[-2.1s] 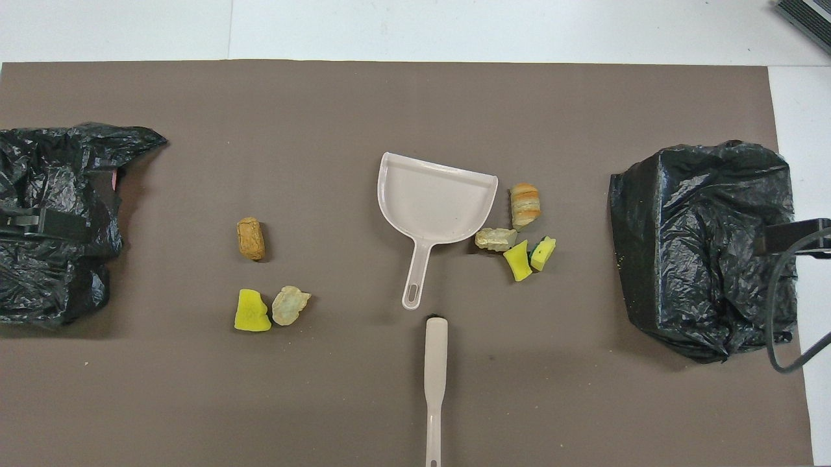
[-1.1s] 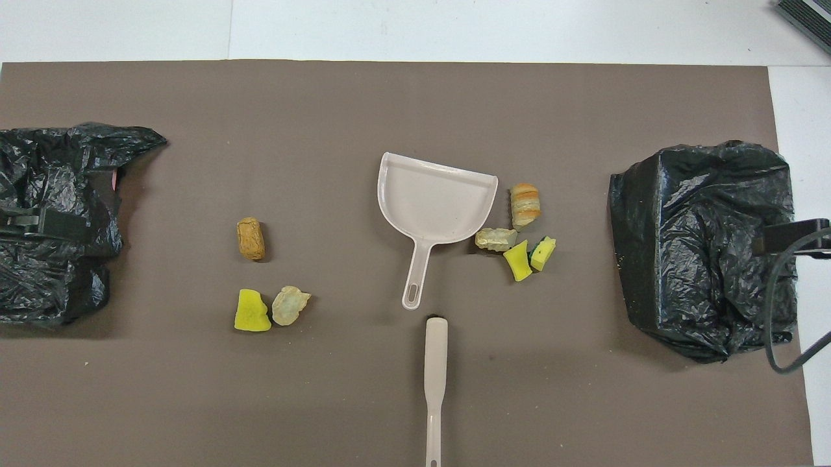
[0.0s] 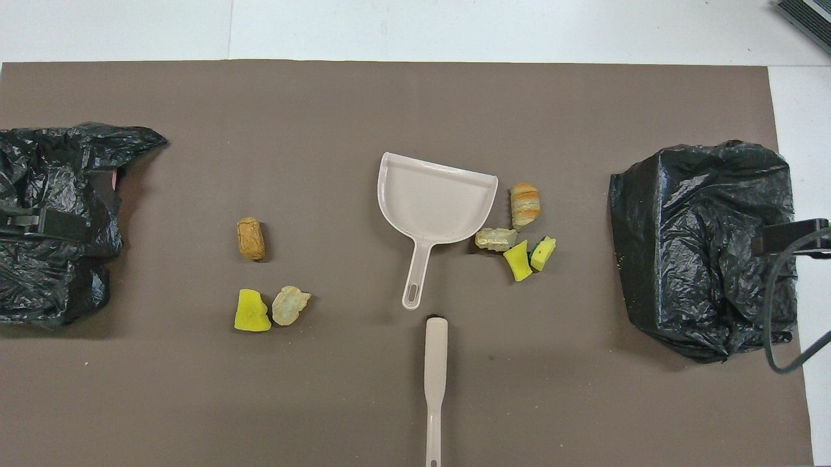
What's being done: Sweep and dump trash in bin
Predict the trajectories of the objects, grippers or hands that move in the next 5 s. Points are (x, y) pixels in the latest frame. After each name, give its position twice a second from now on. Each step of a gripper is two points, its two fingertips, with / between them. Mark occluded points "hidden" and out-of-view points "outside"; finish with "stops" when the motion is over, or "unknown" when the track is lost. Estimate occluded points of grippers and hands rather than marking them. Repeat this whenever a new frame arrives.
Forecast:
beige dustpan: (434, 208) (434, 208) (434, 208) (434, 208) (434, 208) (434, 208) (434, 207) (431, 205) (423, 192) (446, 177) (463, 211)
robot's left gripper: (84, 235)/(13, 234) (84, 235)/(13, 234) (84, 235)/(13, 234) (84, 235)/(13, 234) (84, 235)/(13, 234) (84, 235)/(13, 234) (86, 235)/(16, 234) (123, 237)/(53, 230) (199, 267)/(136, 254) (278, 303)/(221, 287) (338, 330)/(280, 312)
robot's right gripper: outside/(759, 246) (814, 258)/(740, 255) (733, 264)/(665, 259) (601, 252)/(541, 251) (454, 257)/(402, 253) (431, 272)/(384, 268) (435, 266)/(387, 263) (424, 262)/(403, 260) (440, 240)/(423, 243) (500, 216)/(487, 227) (536, 223)/(531, 240)

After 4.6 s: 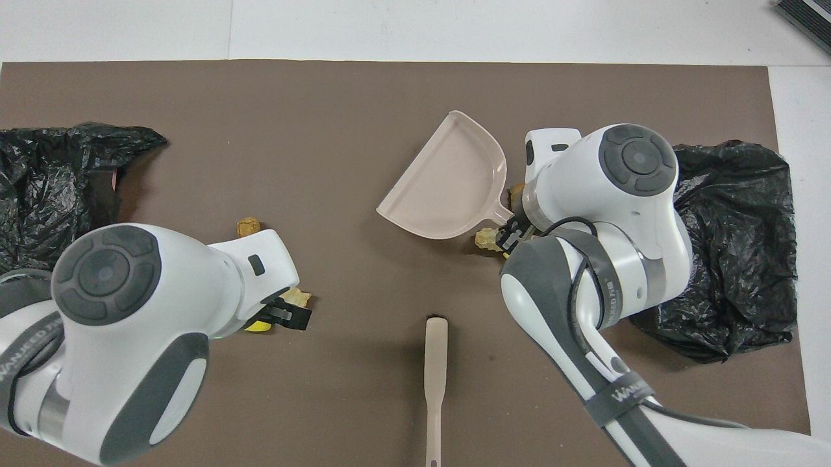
beige dustpan: (453, 183) (466, 221) (456, 223) (448, 224) (445, 224) (439, 231) (439, 232) (439, 232) (437, 234) (420, 247) (401, 259)
beige hand brush: (435, 387) (435, 387) (435, 387) (435, 387) (435, 387) (435, 387) (435, 387) (429, 386) (381, 366) (305, 331) (252, 320)
robot's left gripper: (292, 312)/(235, 294) (355, 337)/(298, 319) (421, 377)/(368, 359) (445, 418)/(395, 401) (450, 438)/(402, 423) (448, 430)/(407, 418) (446, 428)/(415, 418) (438, 425)/(424, 421) (390, 404)/(376, 403) (322, 356)/(308, 360) (270, 336)/(256, 341)
robot's right gripper: (515, 216)/(504, 230) (539, 224)/(535, 241) (522, 222)/(520, 239) (514, 219)/(511, 236) (508, 222)/(506, 238) (503, 228)/(501, 245) (502, 228)/(501, 245) (502, 229)/(501, 245) (502, 229)/(500, 245) (479, 245)/(479, 262) (460, 253)/(459, 269)

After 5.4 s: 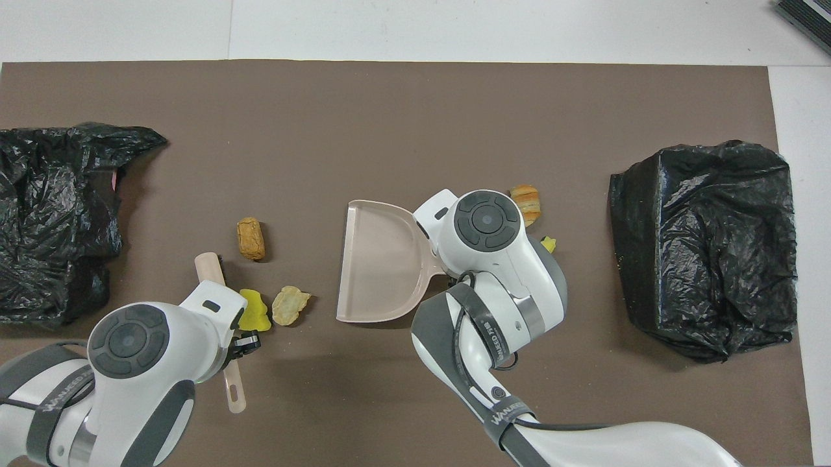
beige dustpan: (390, 263) (390, 263) (390, 263) (390, 263) (390, 263) (390, 263) (390, 263) (391, 263) (393, 262) (401, 259) (417, 266)
beige hand brush: (221, 326) (233, 314) (267, 295) (318, 291) (364, 291) (320, 326) (301, 348) (307, 331) (325, 288) (363, 271) (334, 295)
brown nugget: (251, 237) (252, 237) (277, 232) (323, 223) (360, 216) (365, 217) (365, 217) (365, 216) (366, 216) (371, 213) (385, 220)
large yellow sponge piece: (252, 311) (261, 307) (296, 304) (325, 309) hidden (334, 301) (327, 327) (323, 334) (323, 327) (328, 324) (337, 322)
pale oval bread piece: (290, 305) (294, 307) (311, 313) (325, 319) hidden hidden (319, 314) hidden hidden hidden (330, 291)
robot's left gripper: (237, 350)/(223, 354) (249, 340)/(235, 345) (279, 311)/(265, 315) (346, 311)/(333, 315) (392, 314)/(378, 317) (337, 342)/(323, 349) (315, 386)/(303, 395) (322, 350)/(310, 358) (333, 302)/(321, 309) (395, 292)/(383, 299) (358, 312)/(344, 320)
robot's right gripper: (455, 258)/(454, 275) (456, 258)/(455, 274) (456, 258)/(455, 274) (456, 258)/(455, 274) (456, 258)/(455, 274) (456, 258)/(455, 274) (456, 258)/(455, 274) (457, 258)/(456, 274) (458, 258)/(457, 274) (463, 255)/(462, 271) (480, 247)/(481, 263)

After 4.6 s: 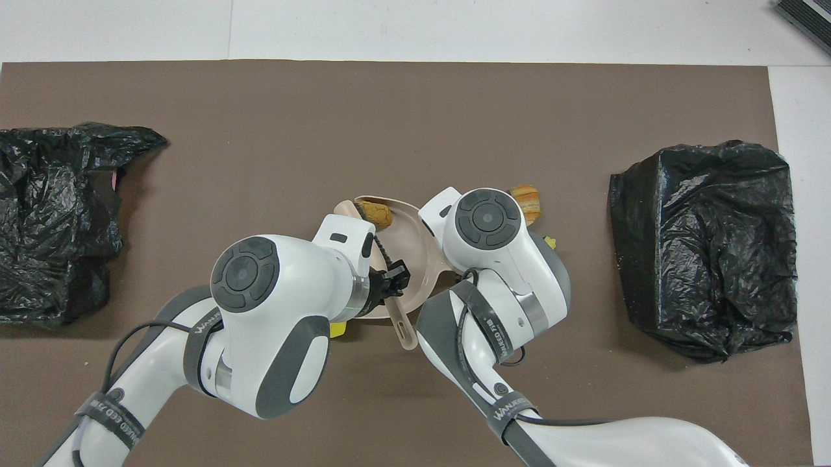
beige dustpan: (404, 258) (422, 268) (419, 289) (414, 291) (413, 291) (413, 290) (421, 281) (517, 235) (667, 219) (763, 237) (781, 251)
beige hand brush: (373, 269) (320, 304) (286, 352) (298, 339) (350, 322) (373, 313) (323, 322) (341, 361) (369, 386) (375, 389) (375, 389)
brown nugget: (373, 213) (389, 223) (387, 243) (384, 246) (394, 246) (403, 246) (412, 237) (518, 187) (673, 170) (754, 189) (748, 208)
large yellow sponge piece: (330, 323) (340, 322) (340, 323) (340, 323) (388, 311) (426, 300) (432, 292) (526, 254) (674, 244) (767, 264) (771, 277)
pale oval bread piece: hidden (330, 291) (330, 291) (330, 291) (369, 281) (401, 274) (409, 267) (508, 219) (660, 204) (746, 226) (745, 243)
robot's left gripper: (398, 289)/(386, 296) (340, 322)/(326, 329) (303, 378)/(289, 385) (316, 359)/(303, 365) (390, 342)/(377, 347) (396, 338)/(383, 342) (338, 346)/(323, 350) (339, 380)/(324, 383) (391, 424)/(377, 427) (389, 424)/(374, 427) (395, 383)/(346, 398)
robot's right gripper: (463, 255)/(462, 271) (487, 247)/(489, 263) (487, 269)/(489, 285) (479, 277)/(480, 293) (477, 278)/(478, 295) (477, 278)/(478, 295) (483, 272)/(483, 289) (583, 240)/(580, 259) (766, 236)/(760, 255) outside outside

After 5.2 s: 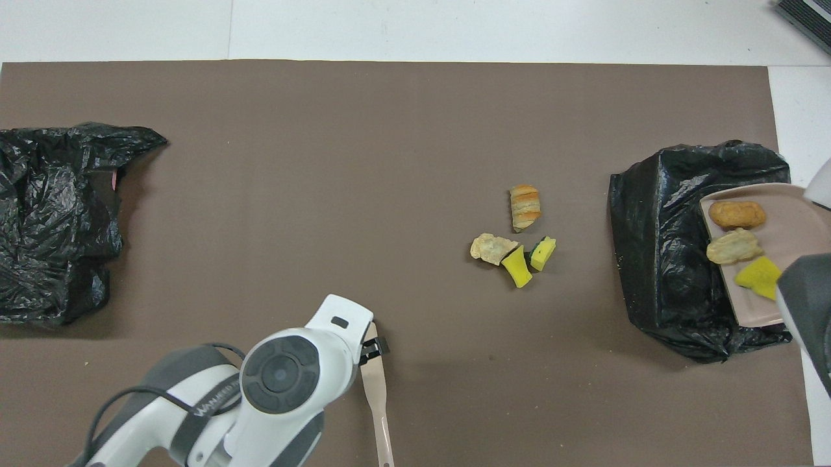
beige dustpan: (779, 254) (775, 248) (769, 238) (755, 227) (636, 218) (505, 191) (421, 166) (384, 161) stops
brown nugget: (738, 214) (680, 208) (679, 208) (679, 208) hidden (679, 208) stops
large yellow sponge piece: (762, 278) (743, 274) (725, 277) (732, 275) hidden (735, 276) stops
pale oval bread piece: (735, 246) (679, 249) (679, 249) (679, 249) hidden (679, 249) stops
robot's left gripper: (371, 351)/(323, 370) (274, 282)/(218, 295) (155, 246)/(94, 258) (67, 227)/outside (74, 214)/outside (73, 216)/outside (79, 218)/(4, 224) (76, 227)/(1, 233) (77, 231)/(2, 235) (106, 230)/(33, 228) (211, 211)/(146, 202)
robot's right gripper: outside outside outside outside (736, 247)/(725, 268) (549, 262)/(530, 271) (428, 226)/(410, 228) (397, 219)/(380, 221) (404, 212)/(355, 215) (439, 292)/(380, 302) (429, 402)/(376, 417)

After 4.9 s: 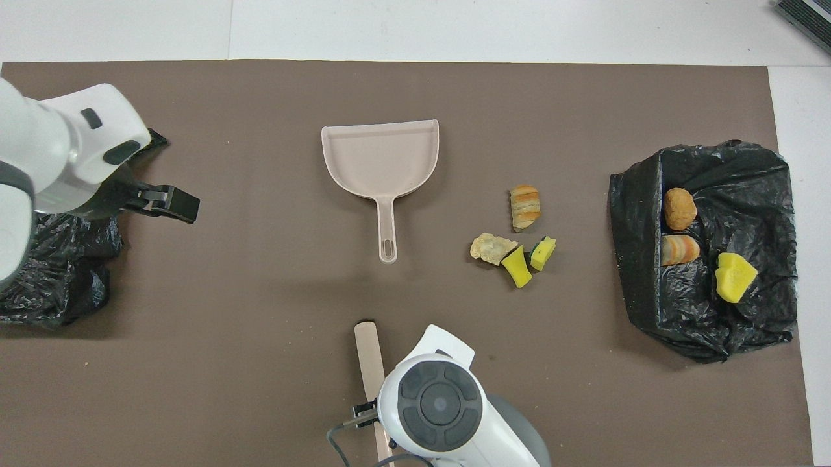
beige dustpan: (382, 166) (382, 166) (382, 166) (382, 166) (372, 166) (357, 150) (354, 172) (359, 198) (382, 240) (395, 266) (400, 266)
beige hand brush: (375, 389) (375, 389) (375, 390) (376, 389) (435, 372) (501, 334) (571, 288) (578, 275) (524, 287) (469, 297) (468, 287)
pale ragged bread piece: (492, 248) (492, 248) (492, 248) (492, 248) (492, 248) (492, 248) (492, 248) (492, 248) (479, 248) (438, 246) (428, 254)
striped bread piece: (525, 205) (525, 205) (525, 205) (525, 205) (525, 205) (525, 205) (525, 205) (525, 205) (509, 200) (501, 200) (501, 200)
yellow sponge wedge: (517, 267) (517, 267) (517, 267) (517, 267) (517, 267) (517, 267) (517, 267) (515, 268) (489, 286) (449, 302) (422, 309)
small yellow sponge piece: (543, 253) (543, 253) (543, 253) (543, 253) (543, 253) (543, 253) (543, 253) (537, 255) (503, 268) (444, 282) (415, 282)
robot's left gripper: (191, 214)/(125, 205) (309, 203)/(251, 200) (385, 219)/(334, 221) (408, 224)/(360, 230) (393, 229)/(377, 231) (369, 214)/(352, 215) (319, 225)/(303, 219) (283, 238)/(274, 223) (308, 264)/(305, 247) (325, 284)/(323, 268) (330, 286)/(328, 269)
robot's right gripper: (430, 394)/(375, 409) (409, 428)/(359, 442) (399, 432)/(371, 440) (392, 430)/(379, 434) (450, 411)/(436, 414) (515, 368)/(500, 370) (604, 307)/(589, 310) (595, 305)/(582, 308) (536, 318)/(524, 320) (468, 335)/(456, 336) (441, 334)/(428, 334)

